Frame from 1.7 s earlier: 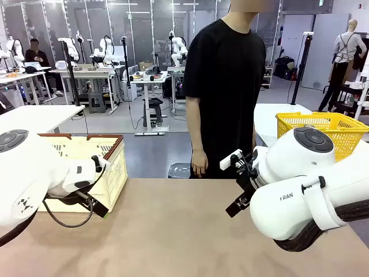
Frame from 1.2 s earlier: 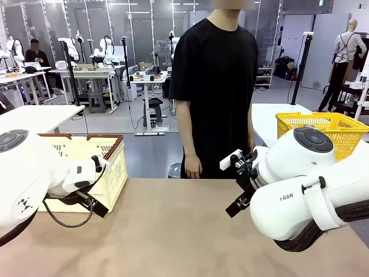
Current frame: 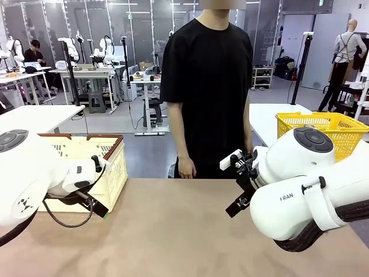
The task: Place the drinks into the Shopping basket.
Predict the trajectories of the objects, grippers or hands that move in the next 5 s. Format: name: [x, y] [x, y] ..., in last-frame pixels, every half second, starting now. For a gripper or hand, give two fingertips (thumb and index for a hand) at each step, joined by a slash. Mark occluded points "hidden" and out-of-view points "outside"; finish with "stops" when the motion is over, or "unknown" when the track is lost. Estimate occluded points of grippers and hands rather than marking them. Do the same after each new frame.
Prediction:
green soda can: hidden hidden hidden hidden hidden hidden hidden [292, 102] [286, 142] [285, 201] [302, 214]
hand on the left: [195, 175]/[191, 181] [197, 176]/[193, 182] [199, 177]/[195, 183] [201, 177]/[197, 184] [223, 178]/[218, 184] [281, 137]/[285, 140] [303, 123]/[310, 127] [296, 105]/[302, 116] [286, 131]/[293, 148] [283, 191]/[292, 209] [284, 193]/[291, 204]
robot's left gripper: [105, 215]/[86, 202] [104, 210]/[85, 197] [106, 180]/[84, 167] [107, 180]/[84, 167] [90, 198]/[67, 188] [70, 212]/[45, 206] stops
robot's right gripper: [250, 198]/[230, 213] [259, 190]/[238, 205] [265, 158]/[237, 173] [266, 157]/[238, 173] [286, 170]/[257, 182] [298, 192]/[269, 198] [297, 196]/[268, 200] stops

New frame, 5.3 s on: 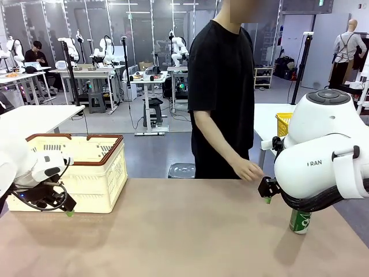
green soda can: [302, 214] [302, 214] [302, 214] [302, 214] [302, 214] [302, 214] [302, 214] [302, 214] [302, 214] [304, 206] [308, 186]
green soda can: hidden hidden hidden hidden [290, 121] [266, 102] [240, 119] [214, 137] [202, 145] stops
hand on the left: [259, 170]/[264, 175] [218, 171]/[215, 174] [276, 125]/[279, 124] [294, 124]/[301, 126] [287, 116]/[297, 120] [264, 95]/[275, 103] [239, 114]/[248, 123] [215, 133]/[220, 143] [203, 140]/[205, 152] stops
robot's right gripper: [297, 196]/[268, 200] [300, 196]/[271, 201] [328, 185]/[298, 191] [333, 183]/[303, 188] [329, 185]/[299, 189] [323, 195]/[294, 197] [318, 201]/[291, 203] [312, 205]/[294, 206] [306, 207]/[300, 207] [312, 202]/[295, 202] [317, 177]/[298, 179]

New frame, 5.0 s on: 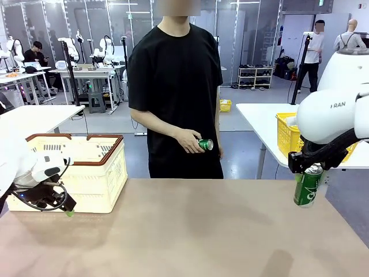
green soda can: [308, 186] [285, 188] [222, 192] [209, 190] [202, 193] [199, 199] [196, 206] stops
hand on the left: [201, 138]/[204, 151] [200, 139]/[202, 152] [199, 139]/[201, 153] [196, 140]/[197, 153] [195, 140]/[196, 154] [195, 140]/[196, 154] [195, 140]/[197, 154] [196, 140]/[198, 153] [198, 140]/[200, 152] stops
robot's right gripper: [317, 177]/[298, 179] [291, 178]/[274, 182] [229, 181]/[215, 188] [212, 177]/[199, 185] [205, 185]/[192, 192] [200, 197]/[188, 205] [202, 196]/[185, 206] [204, 192]/[184, 204] [210, 190]/[190, 203] [252, 188]/[233, 203] [331, 198]/[307, 210]

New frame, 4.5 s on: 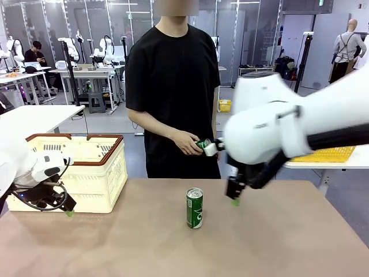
green soda can: [200, 145] [200, 144] [200, 144] [200, 143] [202, 146] [211, 167] [211, 190] [212, 194] stops
hand on the left: [199, 140]/[202, 152] [199, 139]/[202, 151] [199, 138]/[202, 150] [199, 138]/[202, 150] [201, 141]/[205, 153] [205, 157]/[214, 170] [205, 180]/[211, 190] [205, 174]/[204, 185] [199, 170]/[196, 175] [202, 168]/[199, 171] [207, 166]/[204, 170]
hand on the right: [217, 155]/[218, 160] [217, 155]/[218, 160] [217, 155]/[218, 160] [217, 155]/[218, 160] [217, 155]/[218, 160] outside outside outside outside outside [267, 108]/[272, 110]
robot's left gripper: [69, 214]/[44, 208] [69, 214]/[44, 208] [69, 214]/[44, 208] [69, 214]/[44, 208] [115, 208]/[96, 195] [162, 187]/[146, 173] [198, 187]/[183, 172] [199, 192]/[184, 176] [163, 212]/[151, 193] [136, 223]/[124, 202] [151, 213]/[139, 194]
robot's right gripper: [252, 188]/[233, 203] [331, 198]/[307, 210] [340, 198]/[314, 206] stops

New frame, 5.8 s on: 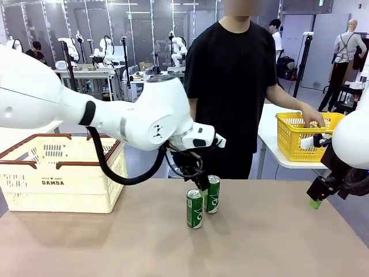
green soda can: [194, 208] [194, 208] [194, 208] [194, 208] [194, 208] [195, 208] [195, 208] [195, 208] [178, 190] [146, 163] [109, 131]
blue drink can: hidden hidden [246, 108] [220, 117] [216, 126] [217, 140] [219, 154] [217, 153] [216, 154] stops
hand on the left: [195, 165]/[192, 170] outside outside [212, 116]/[220, 126] [199, 127]/[204, 137] [176, 152]/[176, 159] [153, 176]/[148, 181] [156, 176]/[151, 181] [153, 176]/[148, 180] [153, 176]/[148, 180] [149, 175]/[145, 179]
hand on the right: [306, 126]/[319, 128] [279, 104]/[292, 109] [245, 98]/[256, 106] [218, 111]/[228, 119] [210, 122]/[220, 130] [213, 137]/[221, 143] [216, 152]/[223, 155] [216, 151]/[221, 154] [214, 152]/[220, 155] stops
robot's left gripper: [204, 192]/[190, 177] [209, 194]/[194, 179] [208, 194]/[193, 179] [205, 203]/[191, 187] [204, 209]/[190, 194] [202, 210]/[192, 199] [198, 208]/[193, 203] [197, 207]/[194, 203] [188, 195]/[179, 186] [151, 161]/[141, 154] [119, 129]/[107, 125]

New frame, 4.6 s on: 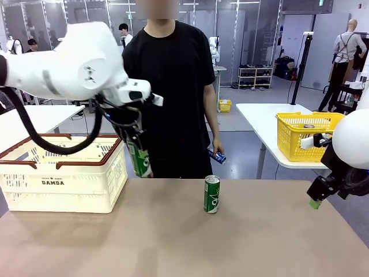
green soda can: [139, 157] [102, 125] [81, 121] [85, 122] [69, 131] [54, 142] [53, 153] [51, 162] [49, 170] [49, 175] [49, 178]
robot's left gripper: [144, 156]/[134, 149] [111, 124]/[99, 120] [86, 118]/[72, 116] [92, 120]/[78, 117] [79, 127]/[64, 124] [60, 140]/[46, 139] [60, 148]/[46, 149] [59, 157]/[45, 159] [56, 167]/[43, 168] [57, 171]/[44, 172] [56, 176]/[43, 176]

